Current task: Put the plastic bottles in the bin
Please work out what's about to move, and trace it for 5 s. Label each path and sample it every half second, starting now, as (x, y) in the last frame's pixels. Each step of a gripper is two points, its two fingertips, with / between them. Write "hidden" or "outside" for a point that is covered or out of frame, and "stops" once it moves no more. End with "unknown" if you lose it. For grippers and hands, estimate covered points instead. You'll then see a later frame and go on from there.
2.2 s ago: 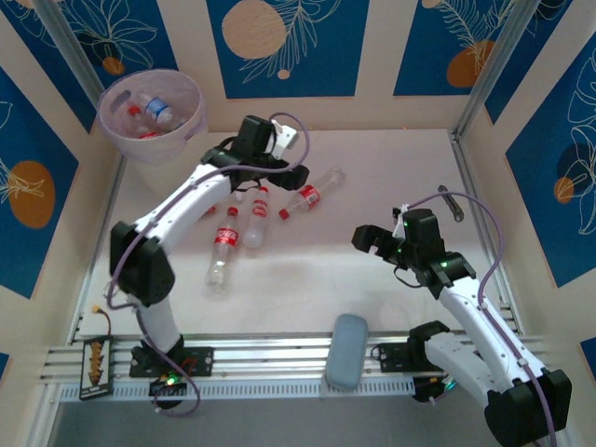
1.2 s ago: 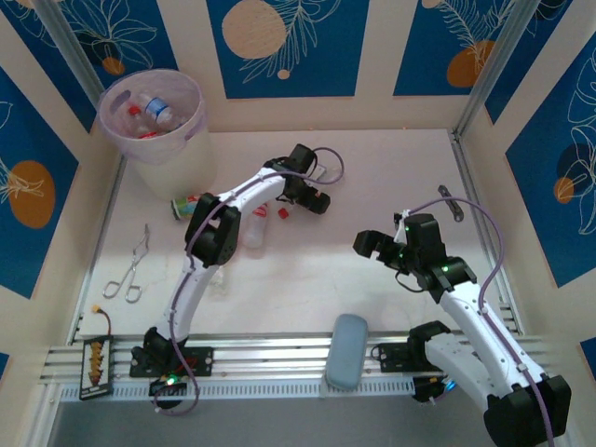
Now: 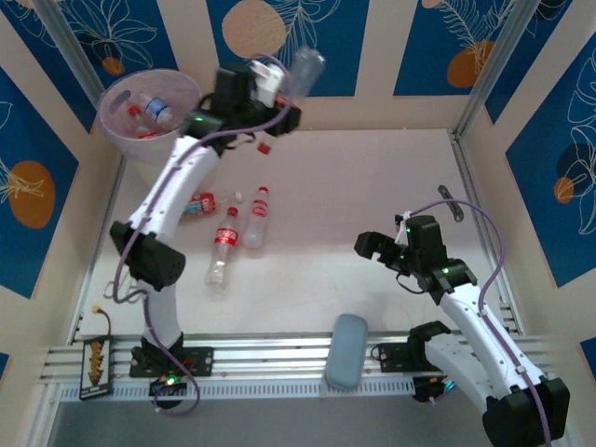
clear bottle with red label and red cap: (291, 95) (167, 61) (166, 74) (164, 93) (163, 110) stops
robot's left gripper: (283, 108)/(299, 115) (166, 77)/(185, 76) (157, 94)/(175, 93) (156, 100)/(181, 100) (153, 99)/(181, 98) (154, 102)/(170, 100) (155, 108)/(172, 105) (136, 90)/(169, 86) (156, 104)/(195, 106) (237, 193)/(264, 198) (250, 218)/(275, 222)

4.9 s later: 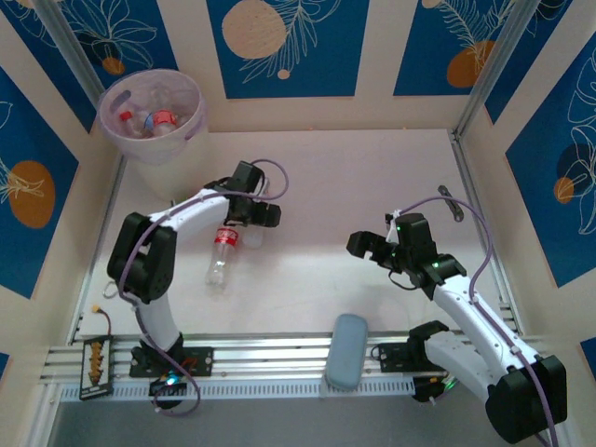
small frosted bottle with red cap: (257, 219) (262, 216) (266, 211) (248, 123) (172, 68) (152, 80) (164, 100) (172, 105) (175, 107) stops
robot's left gripper: (249, 215)/(274, 219) (252, 221)/(275, 225) (258, 220)/(272, 222) (253, 144)/(269, 148) (149, 79)/(164, 78) (147, 101)/(160, 99) (153, 115)/(172, 112) (149, 103)/(175, 100) (159, 102)/(176, 99) (160, 119)/(184, 115) (151, 96)/(179, 90)

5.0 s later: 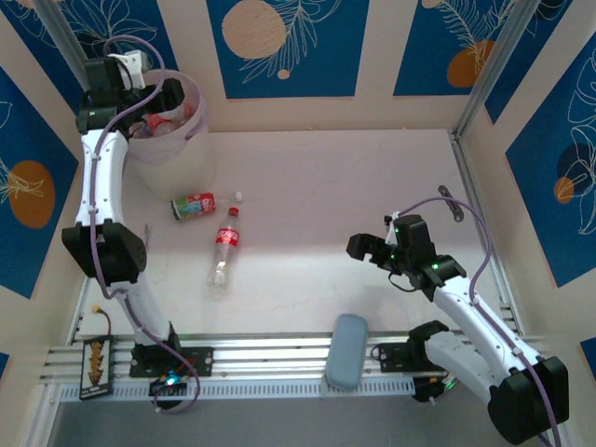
tall clear cola bottle with red label: (224, 249) (223, 249) (223, 249) (223, 249) (223, 249) (223, 249) (225, 248) (227, 246) (230, 206) (174, 95) (155, 92)
robot's left gripper: (151, 95)/(179, 89) (162, 94)/(174, 90) (173, 105)/(184, 102) (145, 93)/(176, 88) (189, 183)/(221, 186) (208, 254)/(237, 258) (215, 248)/(245, 252) (219, 245)/(237, 247) (223, 204)/(241, 207) (167, 97)/(186, 96) (125, 79)/(139, 70)
robot's right gripper: (352, 245)/(379, 253) (353, 244)/(380, 252) (353, 245)/(380, 253) (353, 244)/(380, 252) (351, 243)/(377, 251) (344, 244)/(370, 250) (339, 244)/(367, 248) (337, 245)/(364, 249) (336, 241)/(364, 245) (341, 236)/(370, 239) (345, 238)/(374, 242)

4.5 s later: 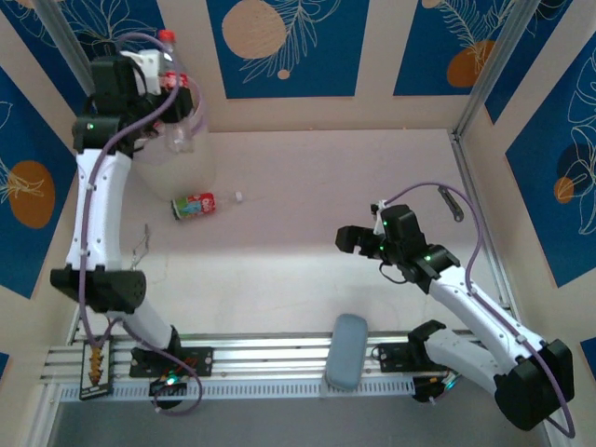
tall clear cola bottle with red label: (174, 95) (155, 92) (143, 92) (157, 104) stops
robot's left gripper: (168, 99)/(187, 98) (125, 79)/(139, 70) (141, 100)/(153, 91) (130, 103)/(157, 88) (141, 103)/(156, 96) (146, 104)/(164, 96) (128, 81)/(153, 72) (140, 137)/(168, 131) (201, 200)/(230, 205) (205, 204)/(229, 212) (200, 192)/(226, 204)
robot's right gripper: (341, 236)/(369, 239) (345, 238)/(374, 242) (348, 240)/(376, 244) (349, 242)/(378, 246) (349, 245)/(377, 249) (349, 245)/(377, 249) (348, 244)/(377, 248) (347, 233)/(376, 238) (348, 231)/(376, 235) (349, 233)/(376, 239) (356, 238)/(383, 244)

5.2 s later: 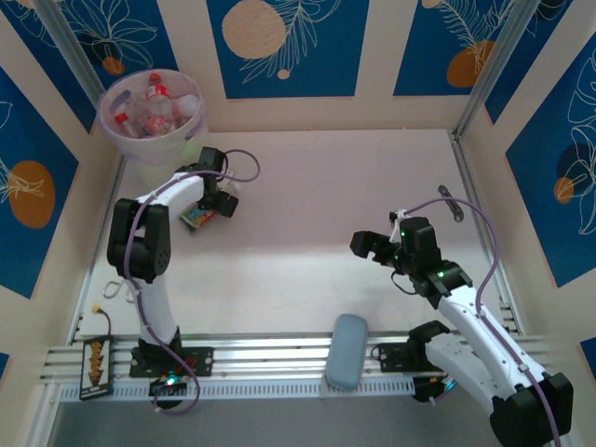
white-capped bottle with green and red label: (207, 209) (229, 217) (228, 214) (235, 176) (179, 91) (127, 82) (126, 91) (132, 110) (134, 114) stops
robot's left gripper: (202, 198)/(227, 209) (213, 221)/(238, 229) (215, 230)/(234, 234) (225, 204)/(243, 207) (188, 114)/(207, 114) (128, 113)/(145, 105) (130, 117)/(146, 109) (120, 114)/(151, 102) (120, 102)/(141, 93) (125, 107)/(148, 98) (146, 112)/(180, 109)

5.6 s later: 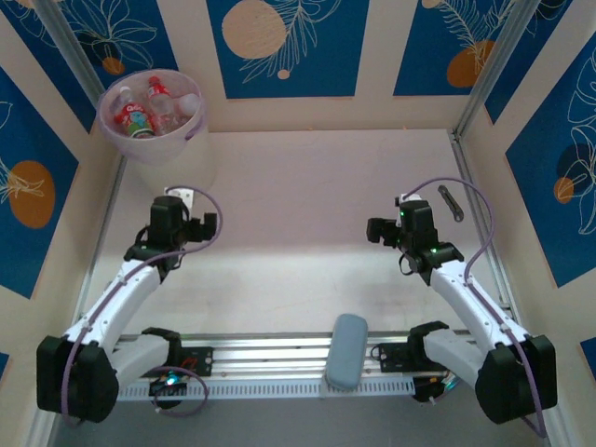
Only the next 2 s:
robot's right gripper: (377, 224)/(411, 226) (381, 230)/(414, 230) (390, 213)/(423, 215) (383, 213)/(413, 215) (382, 209)/(412, 211)

